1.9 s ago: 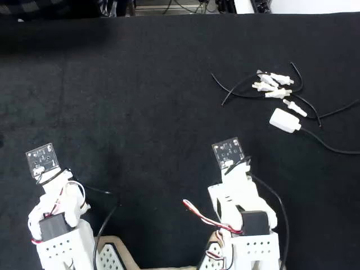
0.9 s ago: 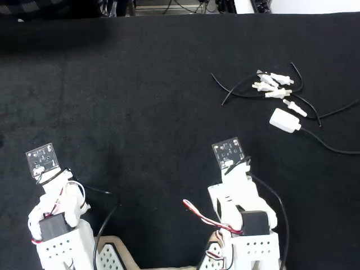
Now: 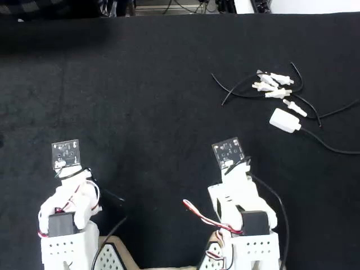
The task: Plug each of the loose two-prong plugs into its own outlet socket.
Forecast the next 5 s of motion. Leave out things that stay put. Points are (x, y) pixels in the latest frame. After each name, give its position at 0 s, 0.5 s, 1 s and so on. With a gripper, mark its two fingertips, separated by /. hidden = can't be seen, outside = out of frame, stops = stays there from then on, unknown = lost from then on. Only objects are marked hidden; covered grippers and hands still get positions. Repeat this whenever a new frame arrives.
left gripper: (73, 184)/(69, 185) (53, 192)/(49, 193) (33, 199)/(29, 202) (13, 197)/(10, 202) (1, 175)/(0, 181) outside outside (2, 138)/(0, 143) outside outside outside

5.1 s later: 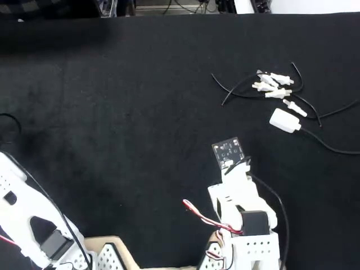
white outlet socket with black cord: hidden hidden hidden hidden (116, 200) (122, 203) (124, 205) (122, 208) (121, 207) (118, 198) (110, 183)
left gripper: outside outside (69, 115)/(58, 110) (112, 177)/(103, 166) (126, 205)/(117, 192) (129, 208)/(120, 194) (130, 212)/(121, 198) (128, 220)/(120, 202) (127, 219)/(119, 201) (124, 206)/(115, 191) (113, 190)/(104, 176)

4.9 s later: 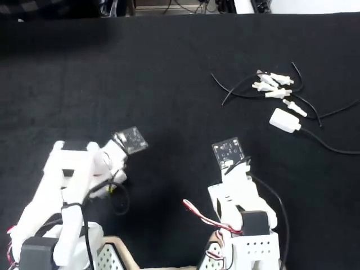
white outlet socket with black cord: (110, 184) (109, 177) (101, 167) (100, 167) (100, 164) stops
white two-prong plug with black cord: (296, 109) (296, 109) (296, 109) (296, 109) (296, 109) (296, 109) (296, 109) (296, 109) (296, 109) (297, 107) (300, 96)
left gripper: (113, 191)/(105, 178) (112, 185)/(103, 171) (103, 175)/(96, 161) (107, 159)/(94, 147) (118, 182)/(97, 159) (142, 183)/(124, 170) (146, 191)/(134, 181) (143, 187)/(134, 179) stops
right gripper: (224, 181)/(229, 180) (224, 181)/(229, 180) (224, 181)/(229, 180) (224, 181)/(229, 180) (224, 181)/(229, 180) (237, 176)/(243, 175) (263, 168)/(269, 167) (299, 119)/(309, 115) (305, 118)/(316, 108) (305, 120)/(314, 111) (310, 109)/(314, 107)

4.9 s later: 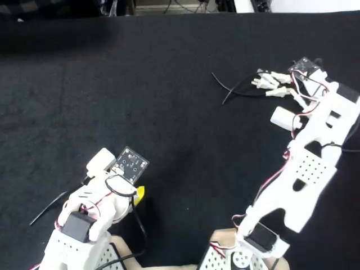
white two-prong plug with black cord: (299, 100) (305, 83) (261, 53) (186, 90) (182, 110) (186, 107) stops
white two-prong plug with black cord: (264, 84) (267, 87) (252, 78) hidden hidden (227, 109) stops
left gripper: (144, 186)/(134, 179) (144, 186)/(134, 179) (144, 186)/(134, 179) (144, 186)/(134, 179) (144, 186)/(134, 179) (144, 186)/(134, 179) (145, 177)/(131, 169) (145, 157)/(128, 144) (155, 131)/(142, 111) (170, 121)/(166, 99) (178, 127)/(178, 105)
right gripper: (309, 113)/(312, 110) (316, 97)/(319, 94) (271, 69)/(275, 67) (197, 96)/(201, 93) (193, 114)/(199, 107) (246, 93)/(256, 87) (263, 145)/(273, 141) (267, 184)/(276, 182) (262, 186)/(271, 186) stops

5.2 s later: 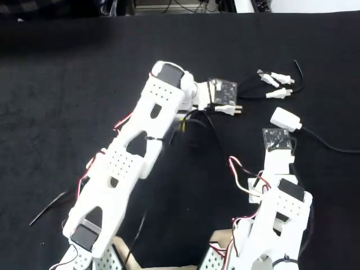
white two-prong plug with black cord: (227, 109) (227, 109) (227, 113) (212, 106) (195, 111) (172, 161) (159, 180) (156, 179) hidden hidden hidden
left gripper: (183, 131)/(184, 110) (180, 136)/(183, 114) (181, 123)/(182, 119) (171, 109)/(171, 104) (158, 108)/(156, 104) (129, 164)/(128, 158) (127, 186)/(126, 172) (151, 187)/(148, 169) (165, 179)/(161, 164) (168, 165)/(166, 152) (171, 151)/(170, 141)

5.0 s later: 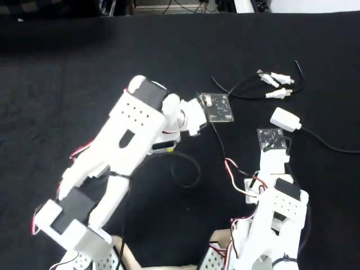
white two-prong plug with black cord: hidden hidden hidden (157, 159) (161, 160) hidden (168, 175) (167, 173) (165, 171) (165, 170) (163, 168)
left gripper: (171, 151)/(170, 141) (179, 143)/(173, 134) (188, 149)/(177, 137) (168, 159)/(156, 147) (172, 160)/(161, 148) (183, 184)/(173, 158) (181, 181)/(171, 161) (180, 177)/(171, 161) (179, 174)/(171, 159) (179, 173)/(171, 157) (176, 171)/(168, 157)
right gripper: (258, 187)/(267, 188) (261, 181)/(272, 182) (256, 154)/(273, 155) (231, 142)/(251, 142) (192, 148)/(208, 140) (170, 170)/(182, 158) (171, 166)/(183, 154) (172, 162)/(184, 151) (172, 159)/(184, 148) (172, 158)/(184, 147) (170, 156)/(182, 145)

